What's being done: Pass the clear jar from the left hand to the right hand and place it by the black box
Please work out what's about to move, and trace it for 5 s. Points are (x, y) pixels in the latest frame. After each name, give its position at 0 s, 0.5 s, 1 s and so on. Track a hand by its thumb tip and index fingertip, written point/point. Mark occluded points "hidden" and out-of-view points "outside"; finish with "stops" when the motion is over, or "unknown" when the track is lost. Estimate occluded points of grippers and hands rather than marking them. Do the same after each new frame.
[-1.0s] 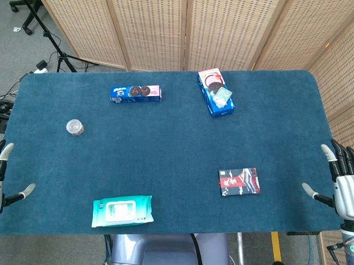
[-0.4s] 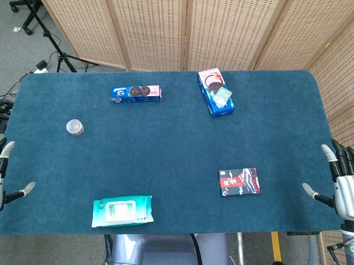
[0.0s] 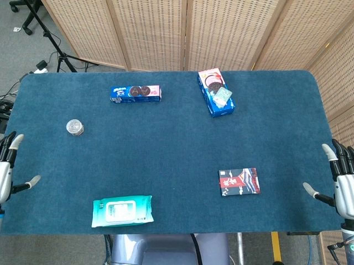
small clear round jar: (75, 128) (75, 128) (75, 128) (75, 128) (94, 138) (133, 164) (167, 185) (183, 184) (186, 182) stops
left robot hand: (40, 176)/(23, 135) (56, 146)/(55, 108) (77, 140)/(75, 107) (79, 134)/(77, 119) (96, 145)/(97, 130) (130, 171)/(141, 156) (162, 192)/(175, 178) (177, 191)/(193, 176) (161, 180)/(184, 150) (90, 161)/(90, 120) (58, 162)/(46, 120)
right robot hand: (304, 183)/(323, 145) (303, 179)/(321, 141) (308, 176)/(327, 138) (309, 176)/(330, 138) (311, 176)/(334, 137) (313, 176)/(337, 137) (314, 175)/(338, 137) (316, 175)/(341, 136) (310, 177)/(331, 138) (250, 188)/(240, 148) (202, 199)/(178, 169)

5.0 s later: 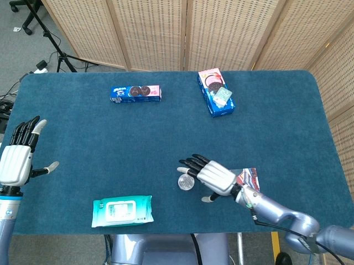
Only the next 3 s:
small clear round jar: (186, 182) (186, 182) (185, 180) (213, 151) (225, 150) (225, 156) (224, 159)
right robot hand: (202, 199)/(178, 169) (189, 194)/(170, 168) (184, 190)/(173, 173) (209, 161)/(205, 145) (220, 159)/(218, 143) (221, 165)/(218, 149) (221, 168)/(217, 152)

